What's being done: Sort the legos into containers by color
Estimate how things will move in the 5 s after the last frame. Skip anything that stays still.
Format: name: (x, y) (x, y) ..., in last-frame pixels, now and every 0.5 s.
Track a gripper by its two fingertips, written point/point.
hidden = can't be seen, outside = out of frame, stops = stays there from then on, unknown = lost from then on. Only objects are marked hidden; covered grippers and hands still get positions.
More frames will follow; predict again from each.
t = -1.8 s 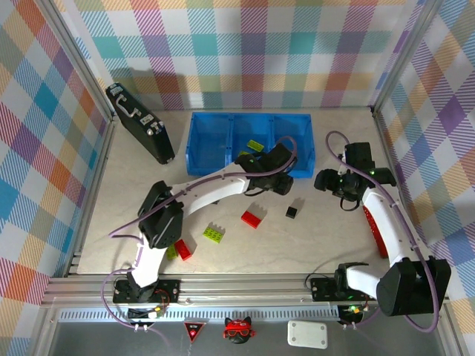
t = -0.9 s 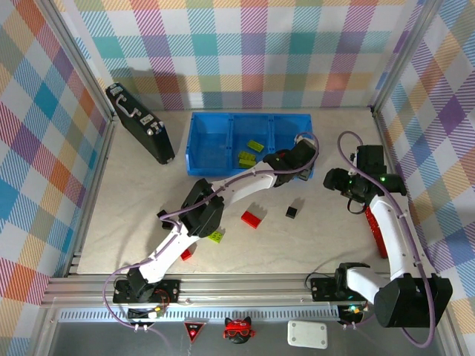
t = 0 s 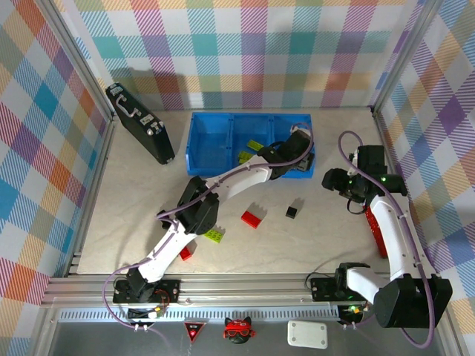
red lego brick: (251, 220) (251, 220) (251, 220) (251, 220) (251, 220) (251, 220) (251, 220) (251, 220) (252, 221) (255, 213) (283, 187)
robot's left gripper: (293, 153)/(308, 158) (276, 156)/(292, 162) (238, 178)/(253, 181) (206, 192)/(221, 192) (188, 198)/(203, 194) (180, 203)/(195, 199) stops
robot's right gripper: (328, 182)/(344, 189) (318, 186)/(334, 192) (295, 197)/(311, 201) (276, 204)/(291, 205) (254, 209)/(268, 206) (246, 218)/(258, 213) (247, 224)/(258, 217) (245, 225)/(256, 219) (247, 225)/(255, 220) (252, 216)/(260, 211) (279, 188)/(288, 186)

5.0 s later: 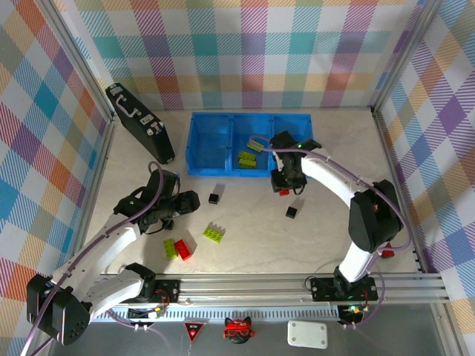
red lego brick: (283, 187) (289, 158) (296, 156) (302, 159) (308, 161) (309, 161) hidden hidden hidden hidden hidden
robot's left gripper: (180, 205)/(195, 201) (180, 205)/(195, 201) (180, 205)/(195, 201) (180, 206)/(195, 201) (179, 204)/(194, 200) (172, 207)/(187, 203) (165, 215)/(181, 210) (163, 228)/(179, 222) (168, 243)/(182, 238) (157, 256)/(169, 249) (164, 256)/(175, 252)
robot's right gripper: (278, 189)/(287, 187) (288, 155)/(297, 155) (294, 157)/(303, 157) (297, 157)/(307, 157) (300, 154)/(312, 154) (301, 153)/(314, 154) (297, 175)/(309, 177) (296, 187)/(308, 189) (293, 183)/(306, 185) stops

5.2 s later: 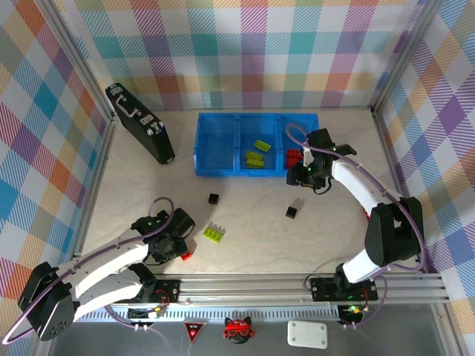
robot's left gripper: (168, 254)/(179, 250) (167, 254)/(177, 249) (164, 254)/(174, 249) (165, 254)/(175, 249) (165, 254)/(176, 248) (167, 252)/(175, 248) (174, 231)/(181, 228) (215, 189)/(222, 188) (261, 162)/(267, 162) (264, 160)/(270, 159) (261, 161)/(273, 160)
robot's right gripper: (290, 182)/(303, 185) (291, 183)/(303, 185) (291, 183)/(303, 185) (291, 184)/(303, 186) (292, 184)/(304, 186) (292, 184)/(304, 186) (293, 182)/(305, 184) (301, 180)/(314, 182) (313, 182)/(326, 186) stops

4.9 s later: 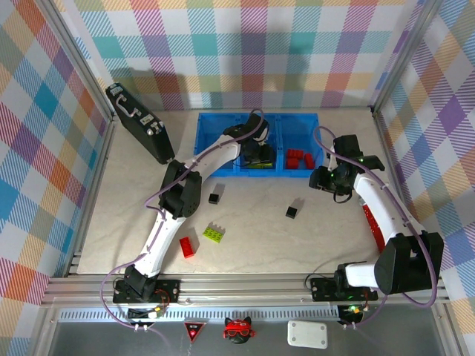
small black lego brick: (291, 212) (291, 212) (291, 212) (291, 212) (291, 212) (291, 212) (291, 212) (290, 212) (275, 197) (244, 170) (222, 160)
robot's left gripper: (263, 161)/(272, 161) (260, 160)/(272, 158) (253, 148)/(266, 148) (230, 171)/(244, 171) (219, 180)/(233, 181) (213, 182)/(228, 183) (210, 183)/(224, 183) (208, 184)/(223, 184) (192, 186)/(207, 183) (177, 190)/(191, 184) (175, 195)/(189, 189)
robot's right gripper: (314, 184)/(327, 188) (312, 185)/(325, 188) (307, 191)/(319, 194) (292, 201)/(305, 204) (287, 203)/(302, 208) (285, 206)/(303, 212) (283, 207)/(298, 212) (286, 210)/(295, 212) (276, 198)/(285, 200) (240, 168)/(248, 168) (214, 153)/(222, 152)

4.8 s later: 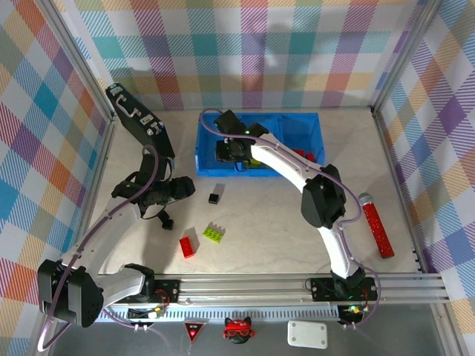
small black lego brick: (225, 158) (217, 163) (216, 164) (216, 165) (216, 165) hidden hidden hidden hidden hidden hidden
small black lego brick: (214, 199) (214, 199) (214, 199) (214, 199) (214, 199) (214, 199) (214, 199) (214, 199) (214, 199) (215, 190) (216, 167)
robot's left gripper: (176, 193)/(190, 188) (175, 197)/(189, 192) (175, 199)/(189, 194) (183, 200)/(196, 195) (201, 191)/(215, 190) (207, 194)/(221, 196) (209, 197)/(221, 199) (210, 198)/(220, 199) (211, 198)/(219, 199) (211, 197)/(218, 198) (214, 169)/(221, 170)
robot's right gripper: (221, 156)/(230, 156) (214, 161)/(222, 159) (212, 164)/(223, 162) (218, 146)/(231, 144) (263, 173)/(276, 172) (291, 190)/(304, 193) (293, 192)/(305, 195) stops

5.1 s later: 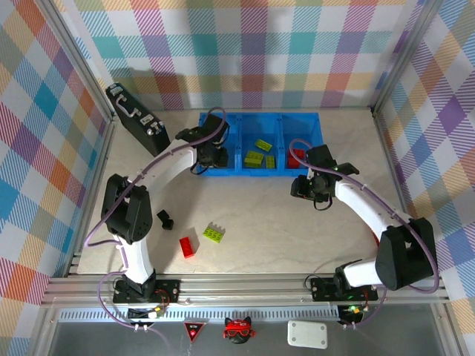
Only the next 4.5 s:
robot's left gripper: (214, 162)/(221, 162) (216, 155)/(222, 155) (216, 157)/(224, 157) (215, 153)/(226, 153) (206, 149)/(218, 148) (192, 181)/(204, 180) (161, 190)/(173, 185) (143, 194)/(154, 188) stops
robot's right gripper: (295, 192)/(307, 195) (297, 193)/(308, 195) (297, 194)/(309, 197) (297, 195)/(309, 198) (297, 195)/(309, 198) (277, 203)/(288, 203) (235, 215)/(246, 210) (210, 234)/(219, 225) (208, 242)/(219, 230) (211, 243)/(221, 232)

